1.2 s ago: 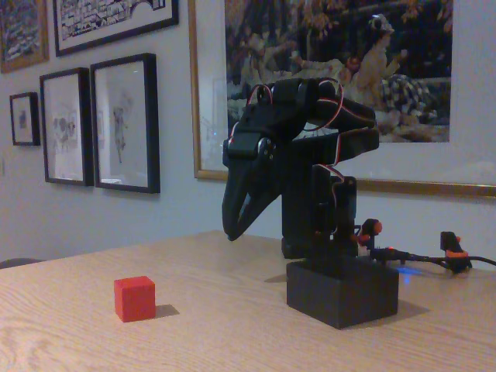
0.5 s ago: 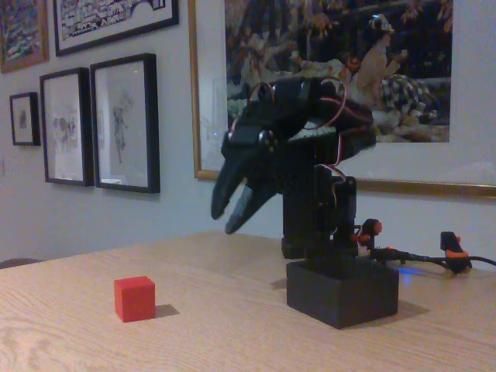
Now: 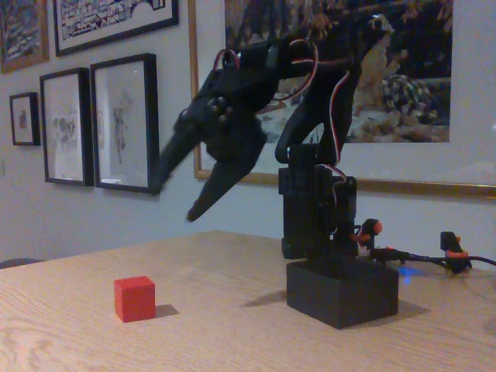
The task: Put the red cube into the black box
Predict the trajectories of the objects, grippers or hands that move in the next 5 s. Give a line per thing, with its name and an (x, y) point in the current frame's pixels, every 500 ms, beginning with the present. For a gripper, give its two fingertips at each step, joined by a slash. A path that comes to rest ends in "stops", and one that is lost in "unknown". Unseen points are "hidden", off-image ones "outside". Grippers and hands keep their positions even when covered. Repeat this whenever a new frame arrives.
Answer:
red cube: (135, 298) (135, 298) (135, 298) (135, 298) (142, 295) (235, 217) (317, 169) (335, 212) (339, 236) (339, 264) (339, 293)
black robot gripper: (154, 193)/(190, 220) (108, 237)/(175, 269) (102, 273)/(170, 296) (104, 291)/(163, 306) (122, 297)/(160, 305) (234, 218)/(237, 223) (332, 171)/(305, 173) (352, 218)/(320, 217) (341, 225)/(313, 228) (287, 187)/(277, 203) (232, 148)/(242, 179)

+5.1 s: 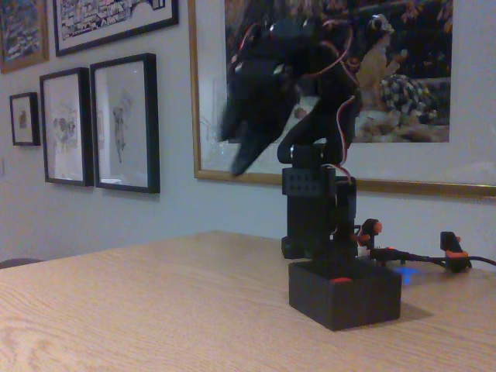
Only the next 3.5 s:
black robot gripper: (222, 140)/(235, 174) (209, 235)/(228, 247) (209, 230)/(226, 243) (211, 230)/(228, 243) (214, 230)/(230, 243) (213, 229)/(231, 242) stops

